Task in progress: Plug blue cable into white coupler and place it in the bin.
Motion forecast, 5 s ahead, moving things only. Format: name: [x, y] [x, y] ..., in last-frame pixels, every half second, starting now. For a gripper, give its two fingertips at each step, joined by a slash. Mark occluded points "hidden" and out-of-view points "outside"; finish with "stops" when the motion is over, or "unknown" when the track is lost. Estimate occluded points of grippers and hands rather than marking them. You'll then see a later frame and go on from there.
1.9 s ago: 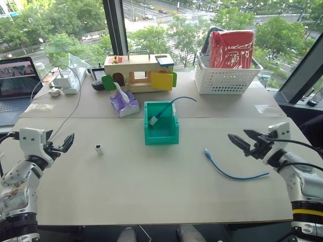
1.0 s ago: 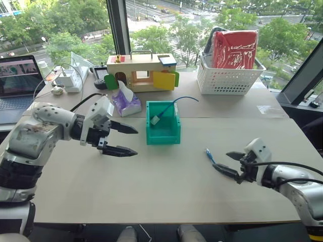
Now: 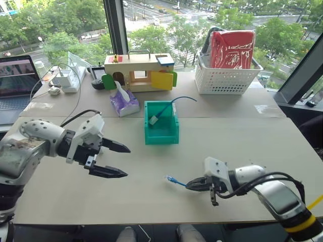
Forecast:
blue ethernet cable: [201, 187] [190, 172] [189, 169] [189, 169] [204, 153] [229, 125] [242, 116] [246, 117] [244, 115] [242, 112] [243, 90]
white coupler: [101, 149] hidden hidden hidden hidden [107, 146] [106, 146] stops
left gripper: [131, 152]/[128, 175] [127, 159]/[125, 183] [150, 158]/[148, 181] [164, 159]/[163, 180] [178, 149]/[178, 164] [201, 132]/[201, 139] [214, 126]/[216, 130] [219, 125]/[221, 130] [218, 123]/[219, 128] [208, 121]/[211, 127] [168, 101]/[176, 115]
right gripper: [186, 184]/[185, 187] [177, 171]/[178, 180] [188, 141]/[185, 160] [212, 142]/[203, 162] [221, 145]/[211, 163] [222, 153]/[211, 166] [221, 137]/[216, 146] [221, 118]/[221, 125] [219, 121]/[219, 125] [221, 121]/[220, 124] [221, 101]/[220, 105]

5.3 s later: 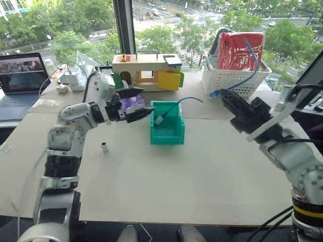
blue ethernet cable: [243, 77] [202, 80] [203, 80] [208, 78] [217, 79] [232, 82] [242, 81] [243, 81] [242, 101] [228, 120] [213, 144]
white coupler: [104, 147] [104, 147] [104, 147] [119, 143] [149, 147] [182, 161] [185, 167] [184, 168] [184, 164] [185, 169] [186, 172]
left gripper: [144, 90]/[155, 108] [83, 119]/[102, 128] [95, 146]/[115, 148] [119, 137]/[131, 140] [158, 142]/[161, 147] [191, 158]/[192, 168] [190, 160]/[193, 176] [185, 156]/[189, 176] [185, 160]/[186, 170] [185, 166]/[187, 174] [185, 170]/[187, 177]
right gripper: [221, 89]/[220, 93] [189, 94]/[189, 97] [189, 97]/[190, 100] [194, 95]/[194, 99] [201, 98]/[201, 102] [212, 102]/[212, 106] [220, 101]/[221, 105] [221, 101]/[221, 105] [223, 115]/[223, 119] [213, 138]/[213, 142] [199, 157]/[199, 161]

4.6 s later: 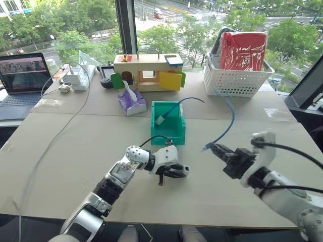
blue ethernet cable: [225, 124] [210, 149] [208, 150] [206, 150] [203, 149] [202, 149] [202, 149] [200, 150] [199, 150] [214, 138] [229, 126]
white coupler: [186, 171] [186, 172] [186, 173] [186, 173] [185, 173] [186, 173] [186, 174] [185, 175] [185, 175] [197, 163] [209, 151]
left gripper: [185, 168]/[187, 175] [185, 170]/[187, 178] [185, 170]/[187, 178] [185, 171]/[186, 179] [184, 171]/[186, 179] [184, 171]/[186, 179] [184, 171]/[186, 179] [183, 172]/[185, 180] [183, 172]/[185, 180] [174, 167]/[177, 178] [165, 161]/[170, 175]
right gripper: [210, 143]/[210, 147] [197, 161]/[196, 164] [196, 162]/[196, 166] [195, 163]/[195, 167] [194, 163]/[194, 167] [194, 163]/[194, 167] [194, 164]/[194, 167] [192, 165]/[192, 169] [191, 167]/[191, 170] [205, 153]/[205, 157] [219, 140]/[219, 144]

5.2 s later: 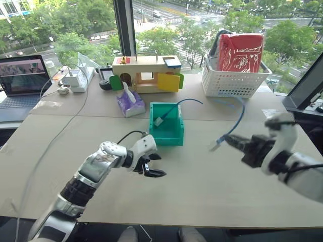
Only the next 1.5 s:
blue ethernet cable: [235, 121] [187, 88] [170, 105] [168, 106]
white coupler: [214, 146] [172, 121] [161, 134] [161, 133]
left gripper: [161, 158]/[167, 174] [143, 143]/[152, 157] [117, 134]/[130, 146] [113, 118]/[127, 129]
right gripper: [225, 135]/[225, 139] [182, 104]/[182, 107] [182, 107]/[179, 111] [232, 101]/[217, 110]

